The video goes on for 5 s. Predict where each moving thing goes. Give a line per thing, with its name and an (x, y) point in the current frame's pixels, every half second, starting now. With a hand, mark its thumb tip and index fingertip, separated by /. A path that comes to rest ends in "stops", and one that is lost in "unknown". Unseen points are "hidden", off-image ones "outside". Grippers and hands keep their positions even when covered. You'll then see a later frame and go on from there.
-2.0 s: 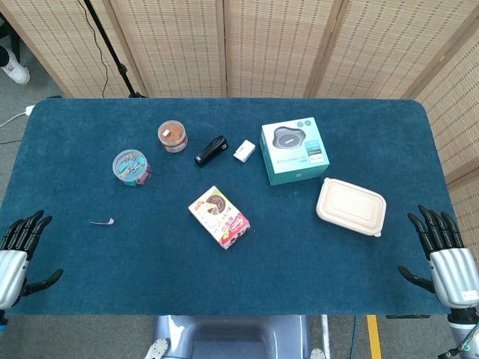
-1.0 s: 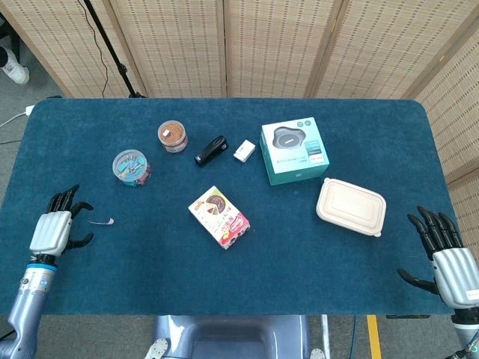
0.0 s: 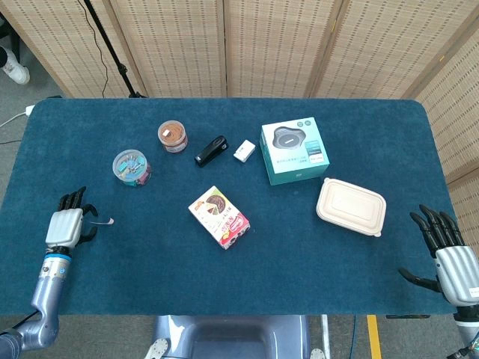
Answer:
small pink sticky label: (103, 222) (103, 222) (103, 223) (103, 223) (110, 209) (159, 209) hidden hidden hidden hidden hidden
left robot hand: (96, 227)/(97, 215) (97, 225)/(98, 216) (97, 225)/(97, 220) (95, 222)/(95, 219) (101, 206)/(103, 203) (164, 204)/(167, 199) (218, 206)/(222, 202) (218, 209)/(221, 204) (218, 209)/(220, 205) (217, 211)/(219, 204) (217, 213)/(225, 200)

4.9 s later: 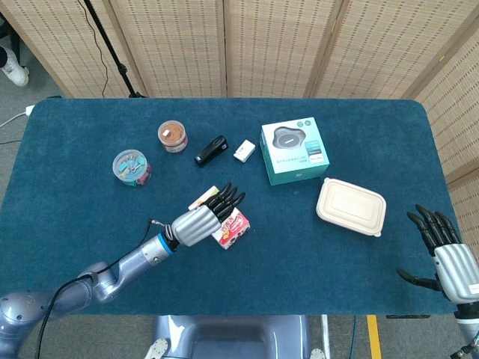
left robot hand: (217, 213)/(223, 202) (216, 214)/(233, 194) (143, 207)/(156, 171) (95, 223)/(95, 179) (62, 235)/(51, 186) (53, 240)/(39, 189) stops
right robot hand: (397, 270)/(407, 213) (396, 271)/(406, 214) (391, 272)/(394, 217) (359, 274)/(341, 228) (308, 269)/(279, 236) (248, 250)/(224, 231) (231, 235)/(212, 218) (227, 227)/(213, 211) (227, 230)/(214, 216) (225, 233)/(213, 221) (225, 233)/(213, 221)

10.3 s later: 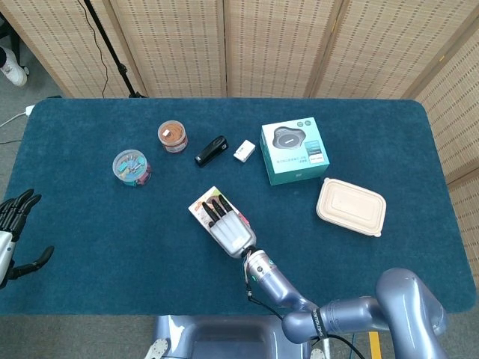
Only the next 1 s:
right robot hand: (220, 234)/(210, 223) (218, 232)/(206, 220) (226, 231)/(209, 213)

